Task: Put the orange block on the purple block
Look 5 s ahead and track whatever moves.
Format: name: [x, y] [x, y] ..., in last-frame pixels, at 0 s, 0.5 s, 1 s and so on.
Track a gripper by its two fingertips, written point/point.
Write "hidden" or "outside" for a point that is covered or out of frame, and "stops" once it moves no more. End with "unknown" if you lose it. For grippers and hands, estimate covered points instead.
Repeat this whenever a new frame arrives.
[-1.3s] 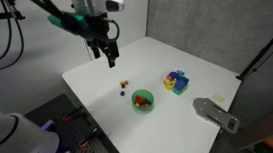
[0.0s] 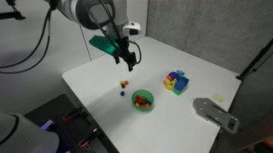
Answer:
orange block: [139, 101] [139, 101] [139, 101] [139, 101] [139, 101] [139, 101] [139, 101] [140, 100] [141, 95] [142, 89] [133, 88]
gripper: [130, 71]/[118, 64] [137, 81]/[127, 74] [141, 90]/[131, 82] [142, 96]/[133, 88] [144, 101]/[136, 93] [145, 104]/[137, 96] [145, 105]/[137, 98] [144, 104]/[141, 101] [145, 101]/[142, 99] [146, 90]/[142, 88] [134, 83]/[131, 81]

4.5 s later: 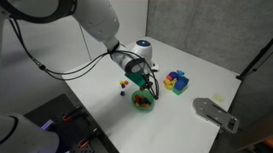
orange block: [142, 88] [132, 88] [123, 88] [122, 92] stops
gripper: [145, 89]/[142, 87] [133, 83]/[130, 81] [124, 87]/[121, 85] [125, 92]/[122, 91] [125, 93]/[122, 91] [126, 90]/[123, 89] [126, 91]/[123, 89] [131, 85]/[123, 80] [137, 84]/[127, 78] [134, 79]/[123, 71] [128, 67]/[115, 60]

